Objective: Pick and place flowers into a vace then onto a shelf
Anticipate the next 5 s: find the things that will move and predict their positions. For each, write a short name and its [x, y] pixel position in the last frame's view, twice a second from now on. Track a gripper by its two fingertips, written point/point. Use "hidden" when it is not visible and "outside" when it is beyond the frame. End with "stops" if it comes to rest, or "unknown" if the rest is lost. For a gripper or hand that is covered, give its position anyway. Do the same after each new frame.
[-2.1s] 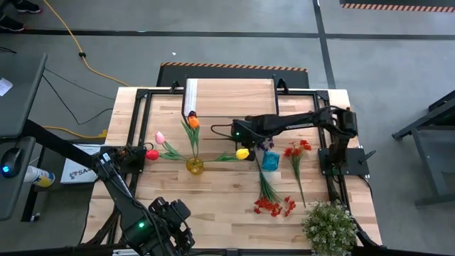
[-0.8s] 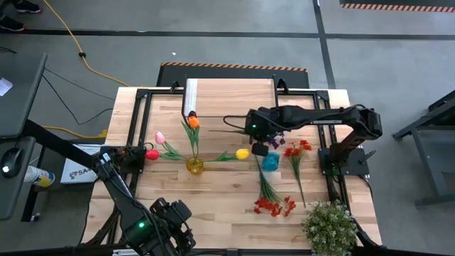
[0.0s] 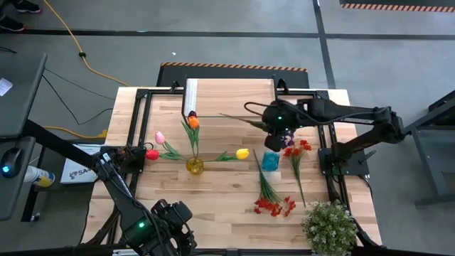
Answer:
purple flower bunch: [267, 129] [272, 124] [279, 118] [286, 102] [293, 87] [301, 75] [301, 78] [293, 85] [290, 91] [288, 98] [283, 105]
robot's left gripper: [180, 216]/[193, 233] [187, 217]/[199, 236] [192, 219]/[203, 238] [198, 211]/[210, 229] [207, 197]/[221, 213] [210, 191]/[223, 207] [216, 175]/[231, 191] [228, 146]/[246, 154] [236, 130]/[254, 136] [239, 118]/[256, 123] [250, 116]/[266, 124]
robot's right gripper: [264, 130]/[264, 130] [266, 128]/[266, 128] [274, 119]/[274, 119] [281, 102]/[281, 102] [284, 91]/[284, 91] [294, 80]/[294, 80] [293, 84]/[293, 84] [286, 92]/[286, 92] [284, 98]/[284, 98] [284, 104]/[284, 104] [280, 111]/[280, 111]

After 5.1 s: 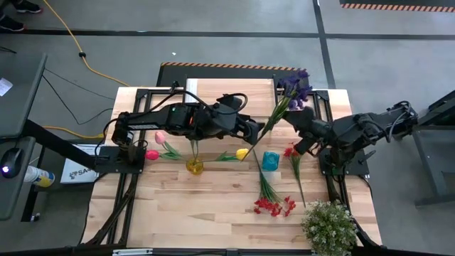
purple flower bunch: [282, 107] [276, 109] [270, 111] [269, 111] [274, 102] [279, 92] [278, 84] [279, 91] [282, 89] [286, 87] [287, 89]
robot's left gripper: [250, 117]/[266, 125] [252, 120]/[267, 129] [253, 123]/[266, 132] [257, 125]/[262, 130] [262, 128]/[263, 129] [270, 111]/[271, 113] [280, 110]/[281, 112] [287, 112]/[288, 114] [287, 111]/[288, 112] stops
robot's right gripper: [278, 113]/[278, 113] [267, 119]/[267, 119] [266, 118]/[266, 118] [265, 119]/[265, 119] [265, 118]/[265, 118] [283, 96]/[283, 96] [310, 76]/[310, 76] [308, 78]/[308, 78] [299, 86]/[304, 81] [305, 84]/[313, 75] [316, 78]/[326, 68]

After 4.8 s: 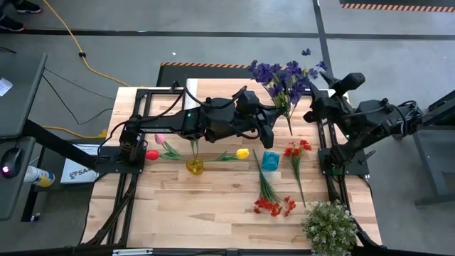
purple flower bunch: [287, 87] [287, 91] [291, 103] [291, 116] [291, 122] [292, 127] [289, 134] [280, 150] [272, 166] [270, 180] [273, 178]
robot's left gripper: [285, 109]/[286, 110] [286, 113]/[287, 114] [291, 124]/[292, 126] [291, 131]/[292, 132] [286, 134]/[288, 135] [284, 136]/[285, 138] [283, 141]/[284, 143] [271, 156]/[273, 157] [262, 182]/[263, 184] [265, 197]/[266, 199] [270, 194]/[271, 196]
robot's right gripper: [310, 81]/[319, 71] [322, 75]/[333, 65] [326, 69]/[338, 60] [330, 64]/[343, 55] [330, 64]/[343, 55] [327, 64]/[340, 55] stops

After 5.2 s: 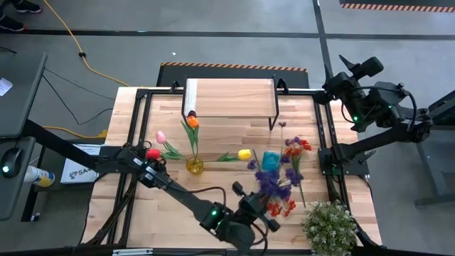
purple flower bunch: [276, 174] [284, 163] [284, 163] [283, 165] [283, 166] [283, 166] [283, 166] [285, 167] stops
robot's left gripper: [273, 187]/[275, 189] [278, 173]/[279, 174] [279, 172]/[280, 173] [275, 173]/[277, 175] [275, 176]/[276, 177] [275, 176]/[277, 177] [276, 176]/[278, 177] [279, 176]/[281, 178] [281, 177]/[283, 179] stops
robot's right gripper: [326, 64]/[339, 55] [326, 64]/[339, 55] [330, 64]/[343, 55] [332, 67]/[346, 60] [335, 80]/[346, 73] [326, 110]/[334, 102] [325, 147]/[325, 138] [307, 162]/[303, 156] [293, 175]/[287, 172] [289, 170]/[282, 164] [294, 178]/[285, 171]

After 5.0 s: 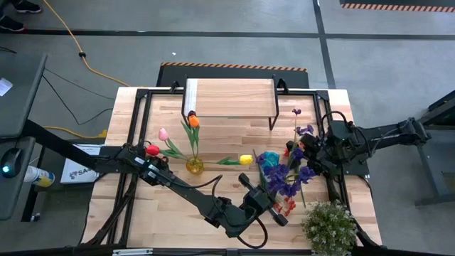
purple flower bunch: [288, 169] [287, 168] [287, 166] [288, 163] [290, 161] stops
robot's right gripper: [294, 178]/[285, 171] [289, 178]/[281, 171] [282, 176]/[276, 168] [283, 176]/[278, 171] [286, 178]/[283, 175] [288, 180]/[284, 176] [289, 182]/[281, 174] [284, 177]/[278, 170] [281, 173]/[280, 171] [281, 173]/[280, 172] [285, 178]/[279, 171]

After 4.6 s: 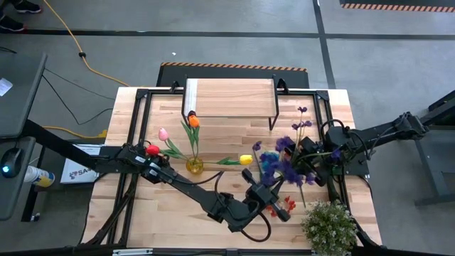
purple flower bunch: [289, 160] [292, 160] [299, 156] [297, 156] [295, 155] [296, 151] [298, 145] [297, 137] [292, 130] [281, 129] [275, 128]
robot's left gripper: [286, 175]/[287, 177] [286, 175]/[288, 177] [288, 173]/[289, 175] [287, 173]/[288, 175] [288, 174]/[289, 176] [288, 174]/[289, 176] [281, 177]/[290, 188] [276, 190]/[286, 203] [265, 211]/[275, 226] [250, 224]/[259, 237] [250, 224]/[259, 237]
robot's right gripper: [282, 174]/[281, 173] [285, 178]/[279, 171] [282, 178]/[277, 173] [283, 179]/[279, 175] [284, 181]/[280, 177] [282, 178]/[282, 177] [284, 170]/[284, 170] [287, 156]/[287, 156] [279, 142]/[279, 142] [271, 142]/[271, 142] [266, 141]/[266, 140]

